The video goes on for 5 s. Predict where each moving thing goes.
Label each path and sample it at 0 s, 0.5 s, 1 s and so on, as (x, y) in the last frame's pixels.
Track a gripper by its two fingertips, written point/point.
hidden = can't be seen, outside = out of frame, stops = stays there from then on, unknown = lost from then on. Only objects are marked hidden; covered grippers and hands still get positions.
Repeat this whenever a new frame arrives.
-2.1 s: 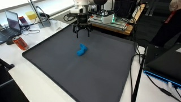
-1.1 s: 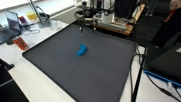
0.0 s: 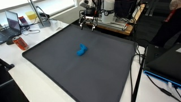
gripper: (82, 30)/(92, 32) (80, 29)/(90, 31) (83, 28)/(93, 30) (88, 26)/(99, 29) (93, 34)/(104, 38) (93, 38)/(104, 42) (90, 36)/(101, 41) (85, 34)/(95, 41) (87, 36)/(95, 43) (86, 35)/(90, 43) (86, 37)/(85, 45)

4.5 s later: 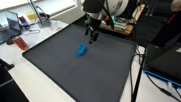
gripper: (86, 35)/(90, 43) (86, 37)/(86, 45) (82, 39)/(79, 47) (83, 39)/(79, 47) (83, 40)/(78, 47) (81, 39)/(75, 46) (80, 39)/(73, 45) (77, 38)/(70, 43) (76, 37)/(68, 43) (77, 38)/(70, 43) (79, 39)/(72, 44)

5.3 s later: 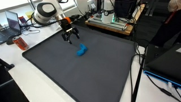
gripper: (79, 39)/(72, 44) (79, 39)/(73, 44) (79, 39)/(72, 43) (78, 38)/(71, 43) (79, 38)/(72, 42) (76, 36)/(70, 40) (77, 32)/(72, 36) (79, 30)/(76, 34) (78, 30)/(77, 33) (78, 28)/(79, 31) (80, 24)/(83, 27)

